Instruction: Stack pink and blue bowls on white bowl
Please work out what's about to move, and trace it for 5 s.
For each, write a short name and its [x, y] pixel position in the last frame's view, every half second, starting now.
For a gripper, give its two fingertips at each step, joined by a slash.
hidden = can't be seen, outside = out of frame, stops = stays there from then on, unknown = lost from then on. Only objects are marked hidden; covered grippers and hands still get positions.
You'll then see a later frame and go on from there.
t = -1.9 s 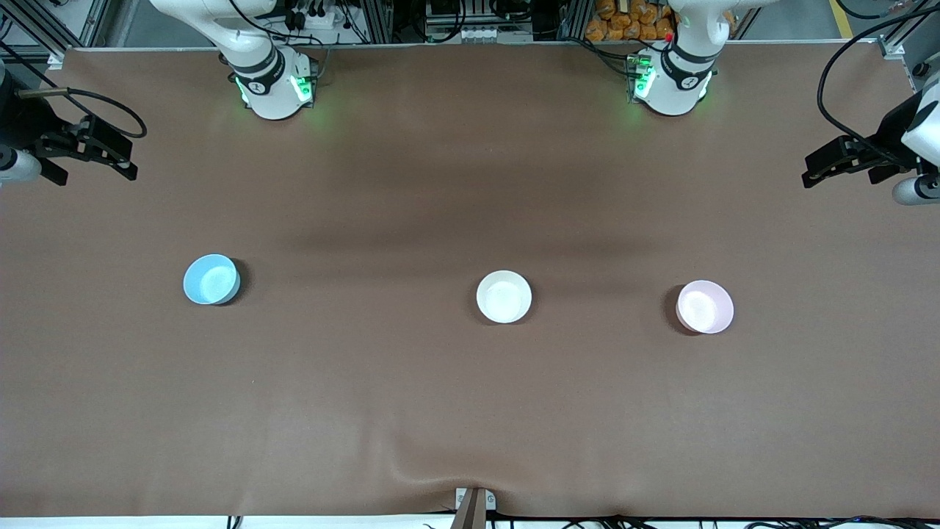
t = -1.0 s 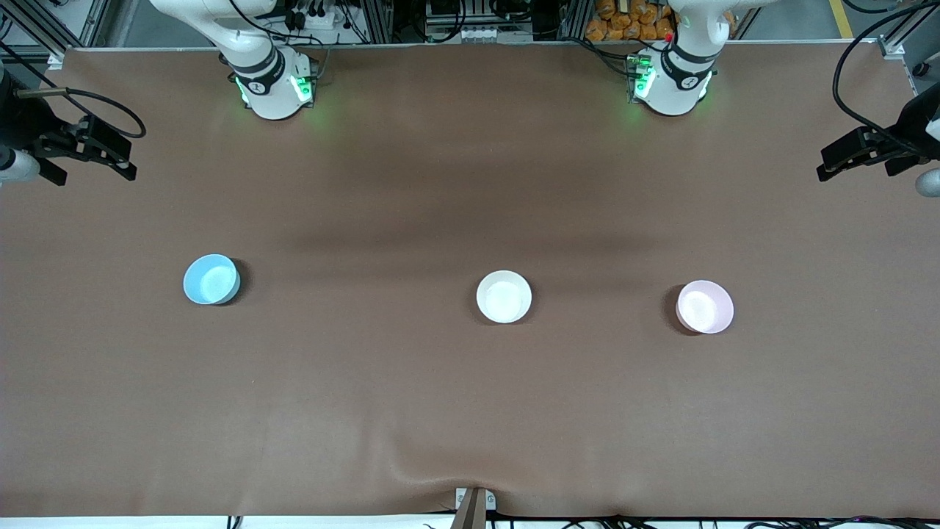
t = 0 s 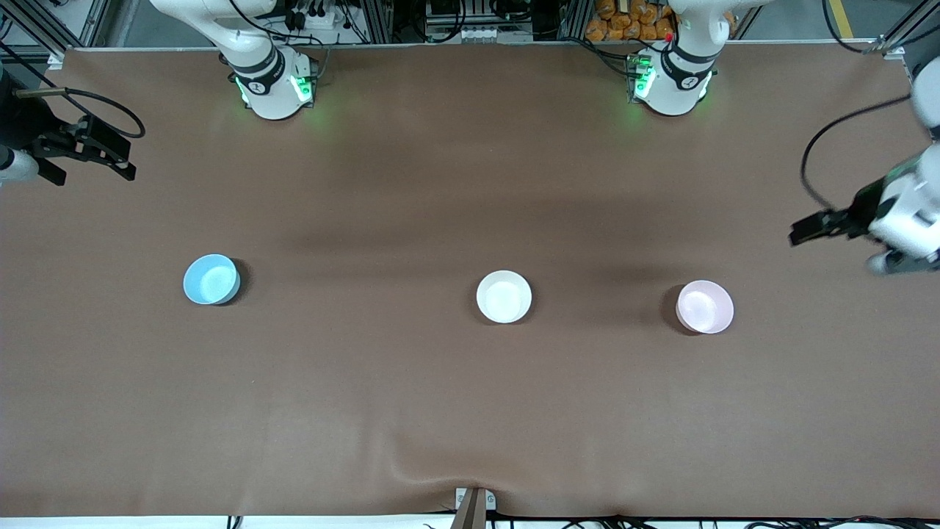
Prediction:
pink bowl: [705, 307] [705, 307] [705, 307] [700, 305] [626, 291] [535, 272] [506, 275] [505, 288] [506, 294] stops
robot's left gripper: [794, 241]/[846, 234] [729, 287]/[769, 282] [722, 302]/[746, 298] [722, 302]/[724, 302] [654, 296]/[655, 296] [546, 269]/[548, 269] [529, 276]/[531, 276] [528, 284]/[530, 284] [515, 289]/[539, 288] [585, 316]/[628, 307] [701, 285]/[753, 272]
robot's right gripper: [67, 179]/[131, 175] [66, 179]/[130, 175] [66, 179]/[130, 175] [66, 179]/[130, 175] [64, 179]/[128, 175] [63, 179]/[128, 175] [64, 179]/[128, 175] [64, 179]/[128, 175] [64, 179]/[128, 175] [58, 184]/[121, 182] [60, 217]/[115, 220]

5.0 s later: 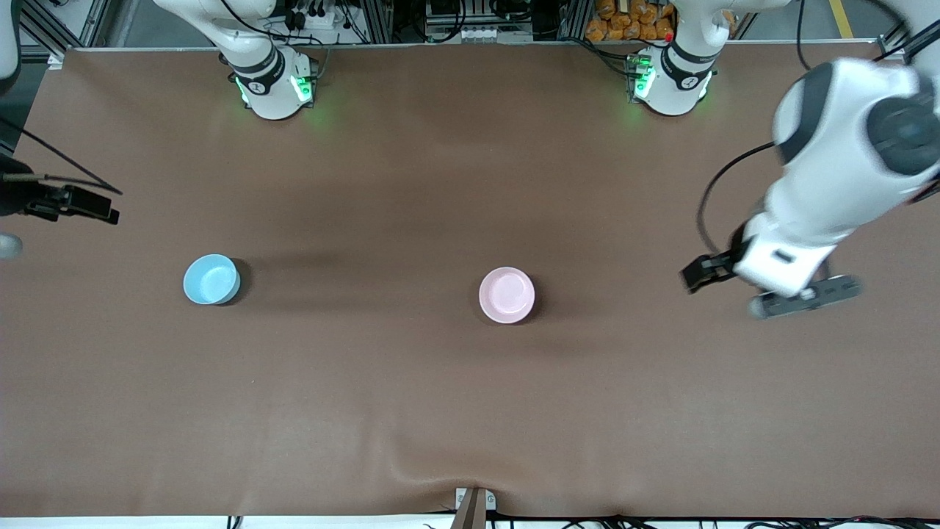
blue bowl: [211, 279] [211, 279] [211, 279] [211, 279] [211, 279] [213, 277] [228, 274] [304, 281] [394, 291] [461, 296] [484, 295]
robot's left gripper: [694, 288]/[747, 275] [783, 238]/[843, 230] [805, 197]/[867, 188] [820, 183]/[883, 175] [836, 170]/[899, 163] [827, 175]/[890, 168] [819, 178]/[882, 173] [817, 178]/[879, 174] stops
robot's right gripper: [60, 216]/[115, 218] [96, 255]/[143, 257] [124, 272]/[164, 271] [148, 277]/[178, 276] [164, 278]/[187, 277] [186, 276]/[186, 276] [203, 270]/[204, 270] [264, 274]/[264, 274] [367, 264]/[367, 264] [462, 279]/[463, 280] [485, 270]/[485, 271]

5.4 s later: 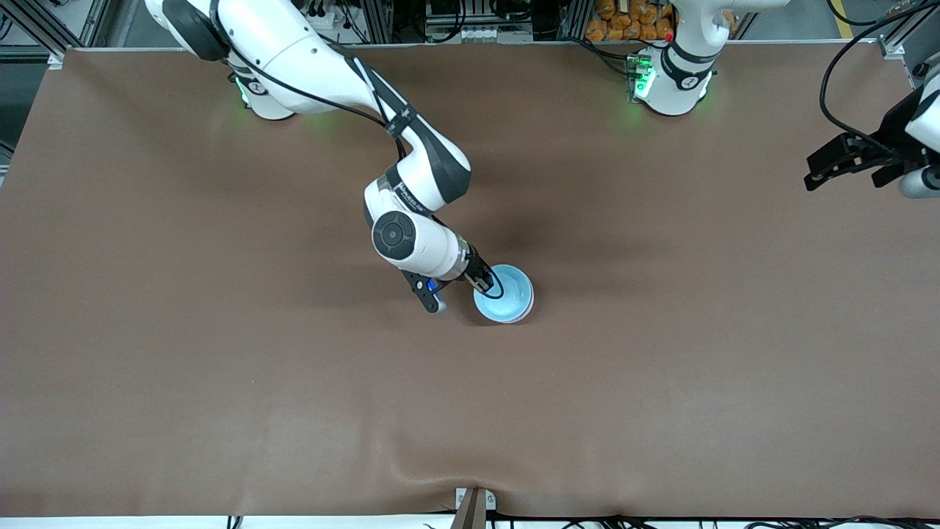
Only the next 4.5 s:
robot's left gripper: [809, 187]/[871, 183] [800, 194]/[862, 191] [802, 194]/[864, 191] [803, 194]/[864, 191] [803, 194]/[865, 191] [803, 194]/[865, 191] [803, 194]/[865, 191] [803, 194]/[865, 191] [789, 196]/[851, 194] [779, 193]/[840, 192]
robot's right gripper: [487, 271]/[487, 272] [476, 271]/[489, 288] [426, 289]/[456, 319] [295, 315]/[333, 337] [175, 298]/[218, 311] [85, 232]/[139, 243] [53, 173]/[115, 180] [60, 180]/[122, 181] [36, 172]/[102, 172] [35, 161]/[103, 158]

